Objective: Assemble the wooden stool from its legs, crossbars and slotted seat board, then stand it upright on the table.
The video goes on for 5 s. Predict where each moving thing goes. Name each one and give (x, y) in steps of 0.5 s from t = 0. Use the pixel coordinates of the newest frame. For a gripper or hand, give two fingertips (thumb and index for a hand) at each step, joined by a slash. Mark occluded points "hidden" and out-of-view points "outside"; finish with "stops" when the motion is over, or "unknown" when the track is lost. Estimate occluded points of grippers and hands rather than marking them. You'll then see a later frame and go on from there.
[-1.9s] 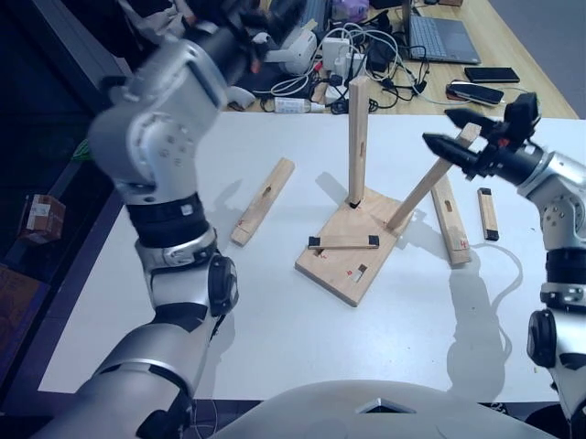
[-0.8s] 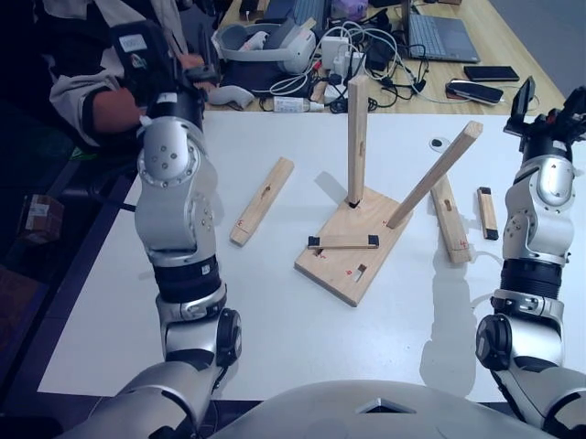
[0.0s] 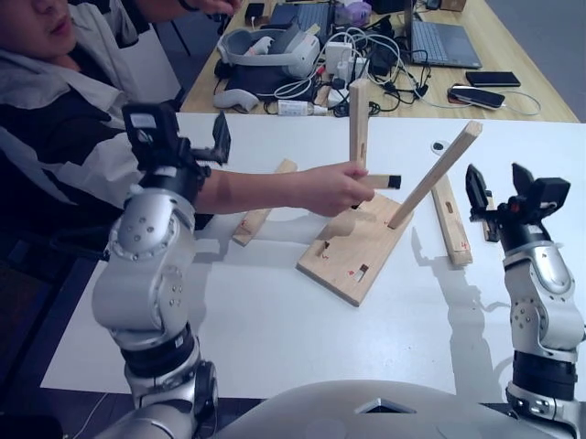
slotted wooden seat board: (355, 245) (356, 245) (356, 249) (356, 249) (356, 249) (353, 247) (349, 246) (352, 245) (374, 249) (378, 252) (378, 252)
wooden stool leg: (358, 143) (359, 143) (348, 146) (348, 146) (347, 146) (341, 145) (333, 145) (328, 146) (342, 154) (344, 157) (344, 159)
wooden stool leg: (436, 174) (439, 176) (437, 173) (435, 172) (433, 171) (428, 168) (420, 164) (416, 160) (431, 160) stops
black-tipped wooden crossbar: (363, 182) (390, 171) (389, 168) (389, 168) (387, 168) (381, 166) (374, 164) (370, 164) (385, 167) stops
left gripper: (169, 117)/(222, 112) (224, 130)/(273, 128) (234, 131)/(282, 129) (232, 120)/(279, 117) (226, 91)/(273, 88) (255, 56)/(298, 56) (310, 0)/(349, 0) (292, 0)/(329, 0) (318, 9)/(354, 11) (346, 47)/(379, 54) (286, 52)/(316, 60)
right gripper: (471, 164)/(514, 163) (442, 160)/(472, 152) (430, 172)/(457, 163) (461, 172)/(477, 168) (465, 170)/(479, 170) (454, 152)/(485, 163) (439, 150)/(468, 156) (424, 150)/(455, 155) (425, 151)/(456, 155) (429, 147)/(459, 152) (441, 126)/(469, 133)
hand on the left: (231, 11)/(240, 5) (344, 163)/(370, 154) (346, 160)/(363, 146) (283, 95)/(303, 101) (170, 28)/(187, 41) (167, 53)/(173, 66) outside outside outside outside outside
hand on the right: (367, 171)/(374, 192) (399, 163)/(398, 186) (401, 160)/(404, 178) (399, 161)/(401, 177) (356, 140)/(355, 158) (188, 67)/(196, 73) (218, 23)/(226, 23) (227, 6)/(235, 8) (234, 3)/(242, 6) (259, 6)/(266, 12) (269, 0)/(277, 3)

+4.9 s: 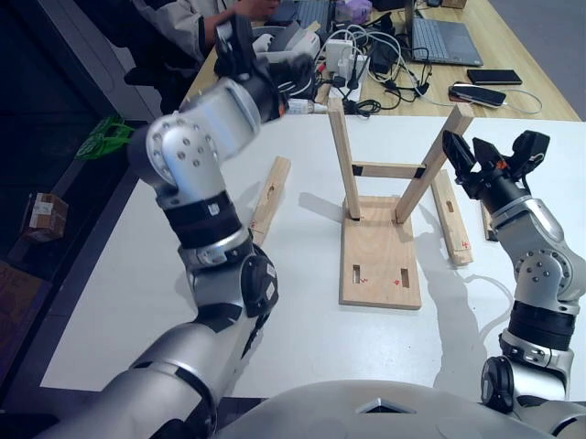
slotted wooden seat board: (379, 252) (376, 255) (373, 258) (370, 261) (370, 264) (368, 269) (364, 262) (354, 253) (340, 268) stops
wooden stool leg: (345, 158) (340, 161) (334, 164) (329, 167) (324, 172) (321, 177) (319, 170) (311, 157) (303, 171) stops
wooden stool leg: (435, 162) (430, 164) (424, 166) (419, 168) (416, 170) (414, 175) (413, 168) (407, 158) (396, 177) stops
black-tipped wooden crossbar: (388, 170) (383, 173) (378, 177) (373, 179) (369, 182) (367, 187) (365, 180) (357, 171) (348, 186) stops
left gripper: (284, 50)/(314, 59) (294, 61)/(325, 68) (305, 72)/(336, 77) (303, 72)/(334, 75) (267, 38)/(301, 37) (236, 71)/(273, 67) (225, 134)/(261, 135) (271, 133)/(301, 137) (265, 164)/(293, 169) (287, 201)/(317, 228) (308, 238)/(317, 275)
right gripper: (445, 131)/(473, 138) (427, 108)/(453, 111) (408, 84)/(433, 84) (385, 70)/(409, 66) (359, 121)/(379, 113) (357, 181)/(371, 169) outside (412, 168)/(421, 166) (394, 203)/(407, 196) (368, 256)/(378, 236) (362, 289)/(364, 262)

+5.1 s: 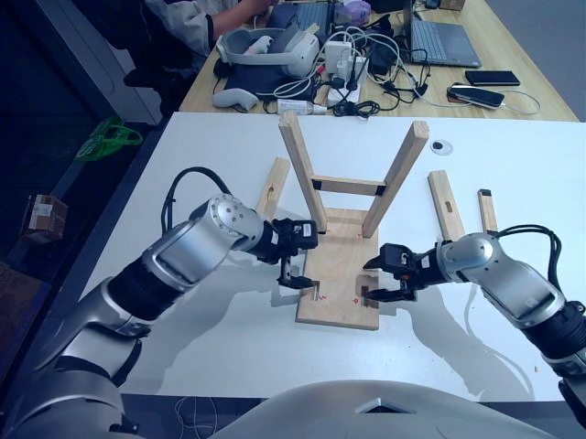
slotted wooden seat board: (340, 268) (339, 253) (338, 238) stops
wooden stool leg: (303, 171) (302, 159) (300, 147) stops
wooden stool leg: (396, 177) (390, 163) (385, 150) stops
black-tipped wooden crossbar: (348, 186) (345, 172) (342, 159) stops
black-tipped wooden crossbar: (488, 215) (488, 215) (488, 215) (488, 215) (490, 214) (465, 165) (433, 103) (400, 42) (378, 40) (364, 59) (360, 75)
left gripper: (311, 245)/(316, 284) (304, 216)/(312, 250) (293, 183)/(308, 213) (260, 169)/(292, 186) (250, 154)/(285, 165) (283, 110)/(314, 119) (325, 60)/(350, 66) (367, 10)/(386, 13) (372, 48)/(389, 33) (369, 95)/(381, 69) (369, 87)/(376, 80)
right gripper: (363, 294)/(363, 267) (358, 259)/(362, 236) (353, 229)/(363, 207) (464, 198)/(486, 191) (486, 221)/(506, 217) (459, 182)/(479, 177) (427, 124)/(449, 117) (396, 66)/(418, 58) (382, 74)/(403, 64) (375, 97)/(394, 85) (377, 100)/(396, 86)

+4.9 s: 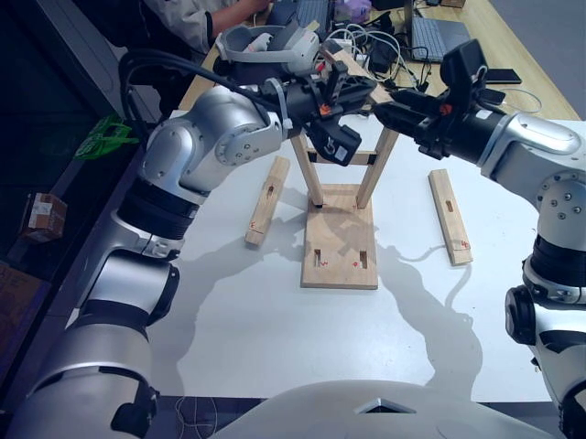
black-tipped wooden crossbar: (359, 76) (362, 71) (364, 68) (366, 67) hidden (226, 136) (243, 154) (255, 168) (253, 180) (246, 188) (244, 194)
wooden stool leg marked 3: (267, 201) (267, 201) (267, 201) (267, 201) (267, 201) (267, 201) (267, 201) (265, 203) (264, 207) (264, 207) (257, 217)
left gripper: (370, 89)/(377, 83) (365, 79)/(373, 68) (369, 71)/(377, 60) (375, 63)/(384, 53) (329, 24)/(341, 20) (251, 78)/(262, 80) (237, 149)/(245, 152) (251, 163)/(259, 167) (250, 176)/(258, 181) (245, 184)/(254, 190) (242, 189)/(249, 197)
right gripper: (373, 108)/(390, 93) (396, 71)/(418, 57) (396, 40)/(417, 32) (391, 11)/(410, 9) (406, 0)/(424, 0) (467, 42)/(482, 41) (450, 135)/(461, 136) (405, 197)/(421, 197) (395, 215)/(415, 215) (392, 217)/(413, 216) (381, 220)/(401, 216)

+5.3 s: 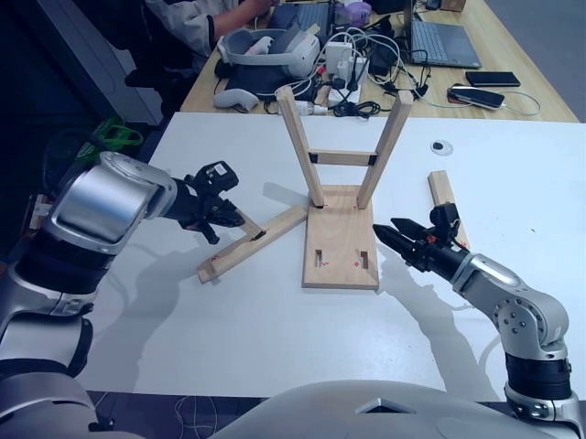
slotted wooden seat board: (341, 236) (357, 241) (369, 245) (370, 246) (370, 246) (370, 246) (374, 246) (380, 245) stops
wooden stool leg: (301, 146) (343, 142) (365, 143) (370, 145) (370, 145) (370, 145) (374, 145) stops
wooden stool leg: (385, 149) (425, 162) (449, 170) (455, 172) (456, 172) (456, 172) (458, 170) stops
black-tipped wooden crossbar: (342, 157) (383, 162) (404, 167) (407, 168) (407, 168) (407, 168) (411, 167) stops
black-tipped wooden crossbar: (242, 219) (271, 207) (283, 199) (285, 190) (289, 191) (293, 191) (295, 191) (295, 191) (295, 191) (295, 191) (295, 169)
wooden stool leg marked 3: (252, 243) (279, 230) (288, 224) (288, 216) (292, 215) (296, 214) stops
left gripper: (238, 212)/(244, 222) (267, 200)/(274, 211) (279, 192)/(284, 204) (284, 165)/(289, 178) (293, 123)/(302, 134) (301, 81)/(314, 90) (281, 47)/(298, 48) (269, 22)/(287, 20) (280, 20)/(300, 19) (294, 114)/(313, 111) (288, 145)/(302, 142)
right gripper: (373, 226)/(391, 219) (344, 207)/(362, 198) (314, 186)/(333, 174) (332, 192)/(351, 181) (348, 188)/(368, 180) (365, 185)/(385, 179) (412, 181)/(436, 179) (429, 203)/(456, 201) (426, 203)/(455, 199) (425, 198)/(453, 195) (428, 192)/(455, 189)

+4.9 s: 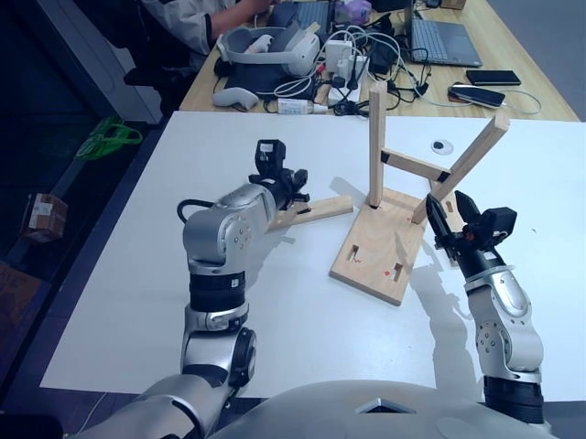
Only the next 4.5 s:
slotted wooden seat board: (380, 245) (381, 245) (383, 244) (384, 244) (384, 244) (384, 244) (387, 243) (392, 241) (412, 235) (412, 235)
wooden stool leg: (376, 145) (376, 145) (376, 145) (376, 145) (376, 145) (376, 145) (378, 144) (380, 143) (390, 140) (390, 140)
wooden stool leg: (461, 167) (461, 167) (461, 165) (461, 165) (461, 165) (461, 165) (463, 163) (466, 160) (475, 150) (475, 150)
black-tipped wooden crossbar: (415, 166) (415, 165) (416, 164) (416, 164) (416, 164) (416, 164) (417, 163) (419, 162) (431, 154) (431, 154)
black-tipped wooden crossbar: (295, 191) (302, 144) (322, 189) (326, 198) (326, 198) (326, 198) (322, 190) (316, 176) hidden hidden
wooden stool leg marked 3: (298, 214) (299, 222) (299, 225) (299, 226) (299, 226) (299, 226) (299, 227) stops
left gripper: (289, 177)/(303, 174) (282, 91)/(299, 91) (276, 117)/(292, 120) (303, 150)/(315, 158) (323, 179)/(333, 187) (325, 186)/(335, 194) (318, 184)/(327, 192) (307, 181)/(316, 187) (267, 0)/(282, 0) (374, 0)/(389, 0)
right gripper: (428, 193)/(455, 190) (432, 184)/(459, 180) (440, 167)/(468, 161) (426, 170)/(453, 163) (415, 173)/(440, 166) (412, 166)/(437, 159) (420, 151)/(447, 147) (436, 133)/(463, 132) (500, 35)/(515, 37) (460, 10)/(481, 11)
hand on the left: outside outside outside outside outside outside outside (212, 5)/(209, 11) outside (216, 7)/(223, 14)
hand on the right: (269, 0)/(278, 1) (269, 0)/(278, 1) (269, 0)/(278, 1) (269, 0)/(278, 1) (269, 0)/(278, 1) (269, 0)/(278, 1) (265, 4)/(274, 7) (259, 11)/(268, 17) outside (168, 116)/(163, 127)

